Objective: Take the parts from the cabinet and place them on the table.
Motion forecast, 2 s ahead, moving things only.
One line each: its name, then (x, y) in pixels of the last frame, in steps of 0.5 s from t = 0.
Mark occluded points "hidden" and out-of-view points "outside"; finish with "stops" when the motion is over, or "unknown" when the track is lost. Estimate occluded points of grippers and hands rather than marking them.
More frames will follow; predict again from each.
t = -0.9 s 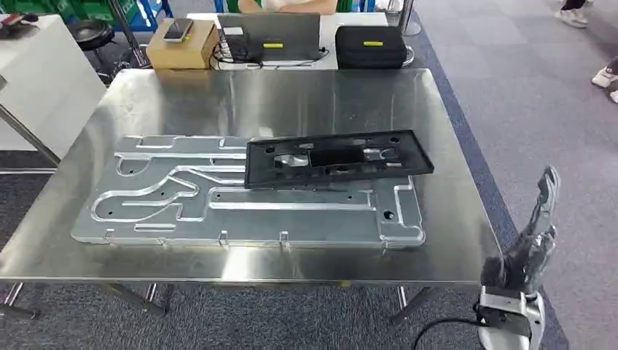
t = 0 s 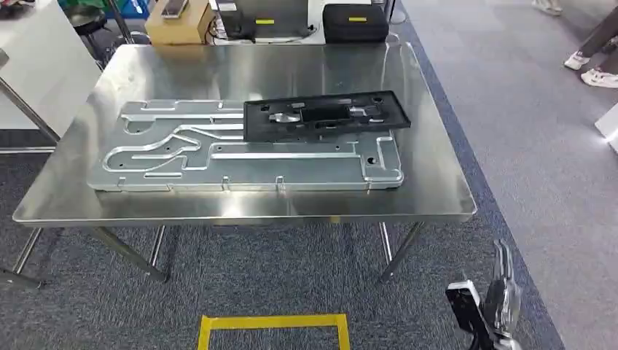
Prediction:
robot's right hand: (485, 263) outside outside outside outside

